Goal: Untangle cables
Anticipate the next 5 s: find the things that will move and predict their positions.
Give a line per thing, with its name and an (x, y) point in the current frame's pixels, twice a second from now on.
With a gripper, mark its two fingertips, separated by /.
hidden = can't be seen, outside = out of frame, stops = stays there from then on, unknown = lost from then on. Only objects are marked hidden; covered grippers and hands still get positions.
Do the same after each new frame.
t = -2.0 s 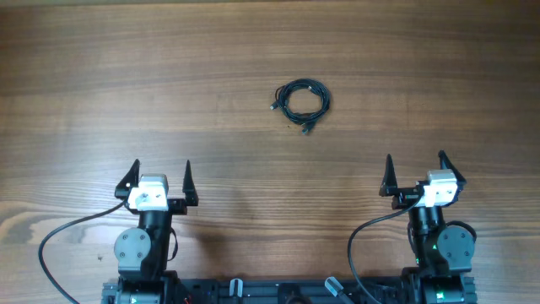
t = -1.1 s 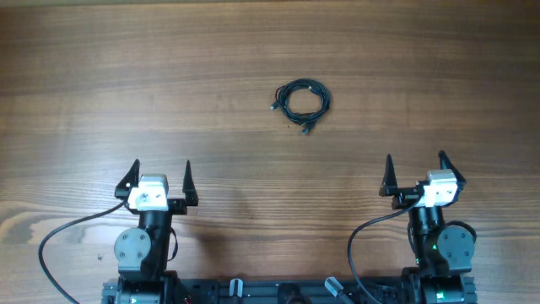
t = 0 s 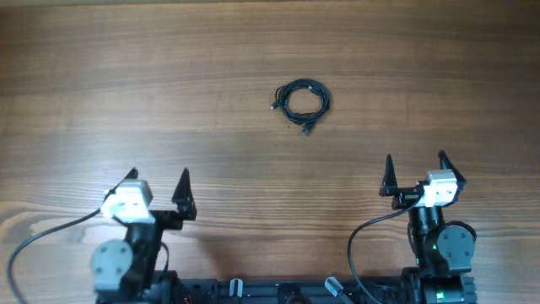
robot's left gripper: (139, 168)/(186, 169) (113, 106)/(154, 104) (116, 86)/(173, 92) (115, 80)/(173, 86) (116, 82)/(173, 89) (93, 21)/(159, 30) (88, 107)/(144, 104) (193, 111)/(225, 118) (236, 70)/(270, 85) (269, 75)/(298, 95) (281, 95)/(297, 106)
robot's right gripper: (390, 156)/(438, 152) (390, 156)/(438, 152) (390, 156)/(438, 152) (405, 165)/(456, 163) (457, 121)/(526, 118) (417, 34)/(478, 23) (418, 91)/(475, 91) (370, 127)/(410, 130) (369, 117)/(407, 116) (360, 122)/(394, 120) (359, 124)/(394, 122)

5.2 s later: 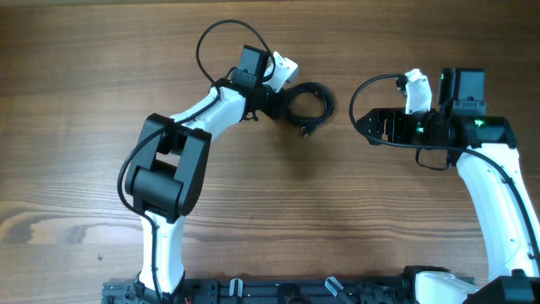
black USB cable: (306, 106) (306, 106) (306, 106) (303, 107) (297, 92) (294, 71) (303, 80) (301, 80) (248, 80) (181, 80) (173, 95)
black USB cable: (308, 106) (308, 106) (307, 107) (304, 109) (298, 94) (295, 72) (304, 81) (302, 82) (267, 93) (225, 107) (208, 107)
thin black cable: (308, 106) (308, 106) (307, 106) (304, 107) (298, 92) (296, 70) (305, 79) (306, 79) (324, 89) (346, 101) (321, 101)
robot's left gripper: (285, 97)/(293, 103) (287, 95)/(302, 107) (287, 98)/(299, 106) (287, 103)/(287, 103) (282, 68)/(282, 68) (278, 47)/(278, 47) (291, 55)/(291, 55) (288, 55)/(288, 55) (257, 49)/(257, 49) (118, 43)/(118, 43) (107, 56)/(107, 56)
robot's right gripper: (359, 124)/(394, 122) (359, 126)/(394, 125) (359, 128)/(394, 126) (359, 128)/(394, 127) (359, 124)/(393, 121) (343, 95)/(363, 79) (312, 95)/(324, 80) (331, 80)/(338, 77) (397, 87)/(397, 87) (498, 113)/(498, 113) (484, 105)/(484, 105)

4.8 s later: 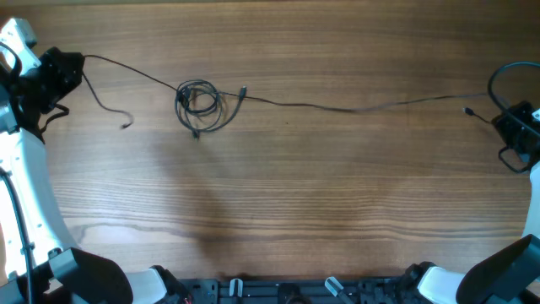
black USB cable: (156, 95) (200, 99) (244, 113) (244, 119) (252, 118) (253, 118) (254, 119) (253, 115) (248, 103) (246, 95) (268, 104)
black USB cable: (208, 107) (215, 110) (245, 120) (247, 120) (248, 118) (248, 118) (249, 118) (251, 116) (250, 110) (252, 105) (331, 110)
thin black cable: (337, 104) (308, 101) (321, 108) (321, 109) (321, 110) (321, 111) (321, 112) (314, 113) (297, 113) (283, 114) (344, 95)
robot's left gripper: (82, 57)/(82, 56) (218, 56)/(218, 56) (275, 62)/(275, 62) (226, 69)/(268, 71) (223, 105)/(245, 104) (224, 105)/(240, 105) (224, 110)/(239, 110) (239, 85)/(239, 85) (242, 57)/(242, 57) (247, 63)/(247, 63) (206, 81)/(206, 81)
robot's right gripper: (503, 118)/(504, 118) (402, 86)/(402, 86) (410, 92)/(410, 92) (408, 96)/(408, 96) (407, 97)/(408, 97) (406, 100)/(407, 100) (406, 100)/(407, 100) (395, 95)/(424, 104) (295, 100)/(320, 90) (290, 97)/(290, 97) (378, 74)/(378, 74)

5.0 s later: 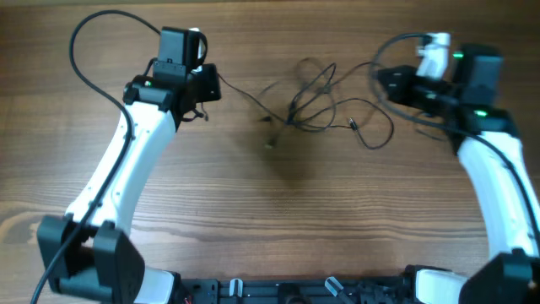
black USB cable: (268, 104) (274, 105) (298, 104) (312, 103) (312, 103) (312, 103) (312, 103) (311, 102) (310, 101) (309, 100) (307, 97)
black USB cable: (331, 110) (344, 112) (344, 112) (344, 112) (344, 112) (344, 112) (343, 112) (342, 112) (341, 111) stops
thin black cable: (344, 95) (368, 104) (361, 105) (356, 106) (355, 106) (355, 106) (354, 106) (353, 106) (352, 108) stops
robot's left gripper: (206, 81)/(206, 81) (212, 91)/(212, 91) (274, 80)/(286, 81) (306, 92)/(329, 99) (316, 109)/(328, 118) (320, 97)/(333, 107) (320, 89)/(331, 104) (323, 102)/(323, 102) (303, 75)/(321, 93) (315, 66)/(333, 84) (283, 66)/(308, 88)
robot's right gripper: (378, 74)/(378, 74) (421, 88)/(422, 88) (413, 98)/(414, 98) (382, 100)/(382, 100) stops

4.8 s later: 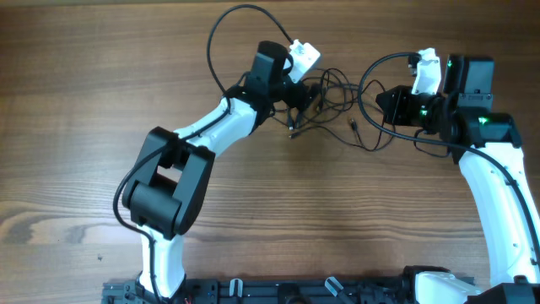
black USB cable: (309, 100) (303, 94) (228, 66) (214, 87) (249, 103) (258, 106) (258, 106) (258, 106) (272, 103) (262, 109) (257, 115)
black USB cable: (340, 110) (336, 108) (318, 107) stops
thin black cable: (351, 111) (350, 111) (387, 113) (398, 124) (365, 128) (343, 132) (339, 131) (339, 130) (345, 118) (391, 128) (422, 136)
robot's left gripper: (297, 62)/(323, 87) (299, 84)/(299, 84) (166, 33)/(166, 33) (141, 50)/(141, 50) (236, 53)/(236, 53) (240, 52)/(240, 52) (240, 53)/(240, 53) (240, 56)/(240, 56) (241, 78)/(241, 78) (177, 92)/(177, 92) (207, 88)/(218, 90)
robot's right gripper: (379, 98)/(379, 98) (379, 98)/(379, 98) (441, 106)/(441, 106) (497, 120)/(497, 120) (410, 87)/(444, 104) (303, 129)/(340, 135) (313, 130)/(350, 143) (296, 148)/(319, 159) (330, 103)/(330, 103) (505, 115)/(505, 116) (428, 116)/(428, 116)

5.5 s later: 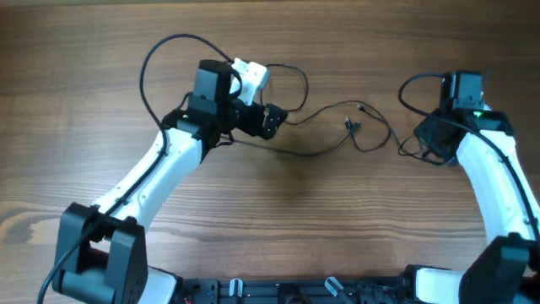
thin black cable: (415, 139) (411, 138) (411, 138) (411, 137) (410, 134) (405, 134) (399, 135) (391, 135) (401, 123) hidden hidden
robot's left gripper: (254, 99)/(286, 115) (271, 109)/(302, 124) stops
robot's right gripper: (436, 142)/(437, 142) (422, 152)/(437, 170) (430, 145)/(446, 167) (434, 158)/(434, 159) (470, 114)/(471, 115) (416, 131)/(442, 146) (414, 147)/(445, 168) (422, 160)/(422, 160) (426, 115)/(426, 115) outside outside

